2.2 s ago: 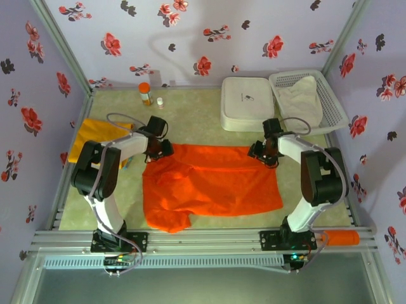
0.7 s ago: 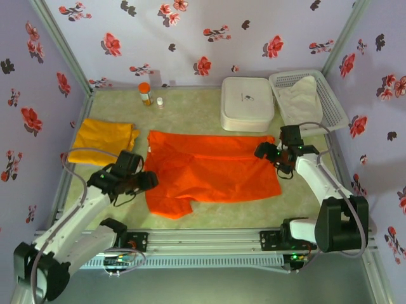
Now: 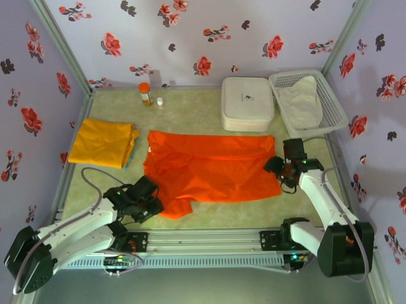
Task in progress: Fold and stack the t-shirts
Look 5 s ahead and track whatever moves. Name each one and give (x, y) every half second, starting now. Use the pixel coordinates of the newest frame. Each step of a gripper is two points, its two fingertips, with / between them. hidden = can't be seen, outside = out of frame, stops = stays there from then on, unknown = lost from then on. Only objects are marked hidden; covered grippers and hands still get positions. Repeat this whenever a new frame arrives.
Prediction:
robot's left gripper: (151, 215)/(160, 210) (155, 211)/(160, 208) (154, 206)/(157, 205) (154, 203)/(157, 202) stops
robot's right gripper: (269, 168)/(283, 178) (271, 191)/(280, 200) (273, 192)/(273, 192) (265, 167)/(269, 171) (261, 153)/(274, 163) (266, 177)/(270, 180) (264, 174)/(268, 177) (263, 170)/(266, 173) stops

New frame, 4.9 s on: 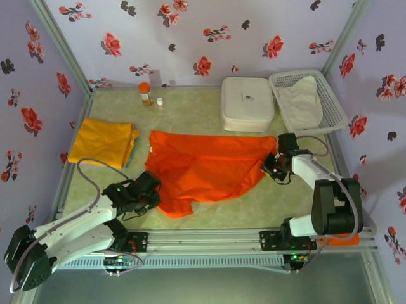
robot's left gripper: (154, 201)/(156, 200) (154, 201)/(156, 200) (153, 202)/(154, 202) (158, 194)/(158, 194) (169, 172)/(179, 170) (157, 190)/(167, 186) (160, 189)/(168, 183) (182, 171)/(189, 166) (179, 166)/(187, 162) (168, 186)/(177, 179) (174, 180)/(181, 172)
robot's right gripper: (263, 169)/(266, 172) (262, 171)/(265, 173) (265, 171)/(265, 171) (270, 179)/(270, 179) stops

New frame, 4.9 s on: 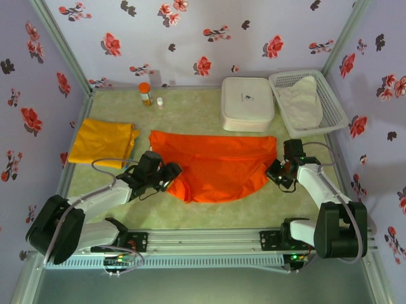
orange t-shirt: (210, 167) (210, 167) (210, 167) (212, 167) (212, 165) (212, 164) stops
robot's left gripper: (173, 180)/(181, 171) (176, 179)/(182, 172) (180, 175)/(180, 175) (168, 176)/(168, 176) (155, 191)/(155, 191) (161, 169)/(161, 169) (161, 152)/(161, 152) (162, 147)/(162, 147) (160, 141)/(167, 138) (156, 144)/(168, 140) (164, 163)/(174, 161)
robot's right gripper: (269, 177)/(269, 177) (269, 177)/(269, 177) (271, 179)/(271, 179) (278, 188)/(278, 188) (278, 200)/(278, 200) (275, 188)/(275, 188) (278, 170)/(278, 170) (278, 163)/(278, 163) (271, 153)/(278, 159) (262, 139)/(274, 149) (260, 150)/(265, 153)

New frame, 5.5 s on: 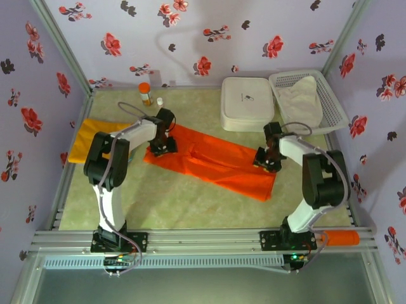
orange t-shirt: (213, 162) (205, 165) (200, 168) (200, 168) (201, 168) (201, 153) (201, 145) (201, 145) (201, 145) (200, 146) (199, 148)
robot's left gripper: (164, 155)/(173, 153) (176, 134)/(185, 133) (175, 124)/(184, 124) (155, 142)/(166, 140) (143, 168)/(154, 165) (147, 187)/(158, 182) (156, 192)/(166, 187) (173, 190)/(182, 186) (179, 189)/(186, 187) (182, 195)/(182, 195) (178, 196)/(183, 195)
robot's right gripper: (256, 166)/(262, 168) (223, 198)/(229, 201) (204, 186)/(216, 188) (197, 145)/(211, 144) (177, 147)/(190, 145) (178, 130)/(190, 131) (179, 121)/(192, 124) (198, 128)/(208, 130) (231, 170)/(240, 172) (231, 186)/(239, 190) (222, 190)/(230, 194)

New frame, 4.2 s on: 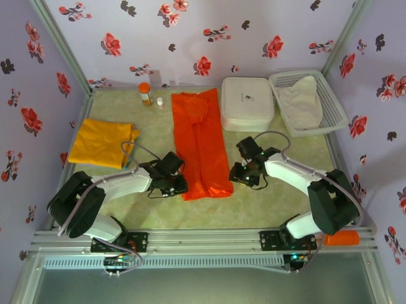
orange t-shirt: (201, 145) (200, 147) (199, 149) (199, 151) (196, 159) (193, 153) (192, 144) (192, 140) stops
robot's left gripper: (183, 191)/(186, 190) (178, 195)/(182, 194) (178, 197)/(181, 196) (180, 197)/(180, 197) (175, 208)/(175, 208) (173, 197)/(173, 197) (167, 169)/(167, 169) (166, 150)/(166, 150) (167, 143)/(167, 143) (159, 132)/(169, 129) (160, 150)/(170, 147)
robot's right gripper: (232, 180)/(240, 182) (227, 189)/(236, 193) (222, 192)/(228, 195) (224, 198)/(224, 198) (227, 206)/(227, 206) (220, 191)/(220, 191) (216, 164)/(216, 164) (215, 145)/(215, 145) (213, 140)/(213, 140) (205, 130)/(217, 135) (203, 133)/(217, 138)

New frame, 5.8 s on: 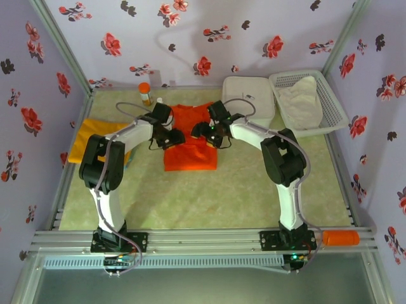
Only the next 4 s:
robot's left gripper: (175, 145)/(183, 142) (169, 129)/(177, 127) (155, 170)/(164, 167) (152, 184)/(161, 180) (152, 184)/(161, 180) (155, 175)/(164, 171) (160, 171)/(168, 168) (165, 168)/(166, 168) (169, 171)/(169, 171)
robot's right gripper: (194, 136)/(207, 143) (195, 120)/(208, 127) (209, 152)/(220, 156) (211, 167)/(219, 169) (212, 167)/(216, 168) (211, 167)/(211, 167) (212, 168)/(212, 168) (214, 168)/(214, 168) (218, 170)/(218, 170)

